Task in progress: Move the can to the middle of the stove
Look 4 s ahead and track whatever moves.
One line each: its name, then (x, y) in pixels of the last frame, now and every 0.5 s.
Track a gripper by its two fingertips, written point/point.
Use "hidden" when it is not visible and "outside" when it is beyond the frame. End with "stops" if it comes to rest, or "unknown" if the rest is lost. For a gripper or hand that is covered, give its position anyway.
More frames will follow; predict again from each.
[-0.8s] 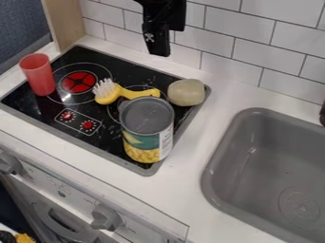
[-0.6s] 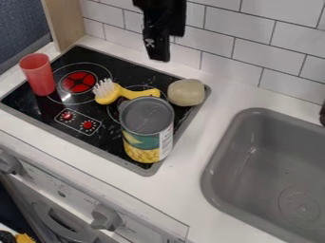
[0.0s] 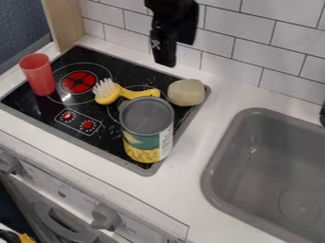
green and yellow can: (147, 130) (147, 130) (147, 130) (148, 130) (145, 121) (135, 105) (120, 93) (106, 80) (97, 73)
yellow dish brush: (123, 92) (123, 92) (123, 92) (123, 92) (123, 92) (116, 86) (104, 77) (92, 69) (85, 63)
black robot gripper: (167, 65)/(187, 44) (171, 116)/(203, 93) (162, 166)/(202, 145) (150, 177)/(190, 157) (150, 157)/(186, 135) (140, 136)/(173, 115) (127, 120)/(157, 100) (114, 103)/(141, 86) (106, 93)/(131, 77)

